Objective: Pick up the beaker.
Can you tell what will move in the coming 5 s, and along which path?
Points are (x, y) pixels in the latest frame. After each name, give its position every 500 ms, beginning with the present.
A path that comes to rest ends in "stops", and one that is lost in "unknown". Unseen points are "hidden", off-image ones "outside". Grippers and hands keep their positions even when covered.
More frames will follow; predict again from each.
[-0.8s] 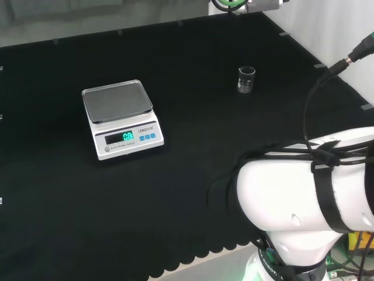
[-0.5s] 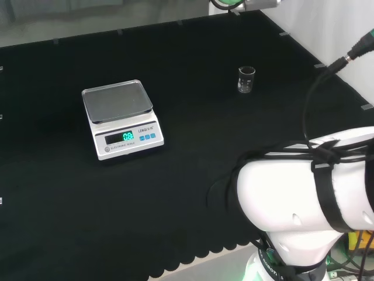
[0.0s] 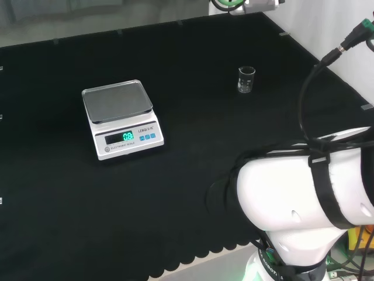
robot's hand: outside outside outside outside (220, 5) (235, 18) (245, 31) (245, 42) (242, 51) (238, 59) (237, 67)

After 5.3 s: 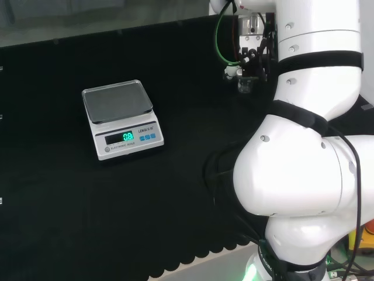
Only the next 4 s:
small clear glass beaker: (246, 80) (246, 80) (246, 80) (247, 83) (247, 82) (244, 79) (240, 76) (233, 69) (216, 63)
robot's hand: (236, 71) (238, 70) (242, 76) (249, 83) (249, 79) (246, 75) (237, 72) (232, 65) (214, 59)

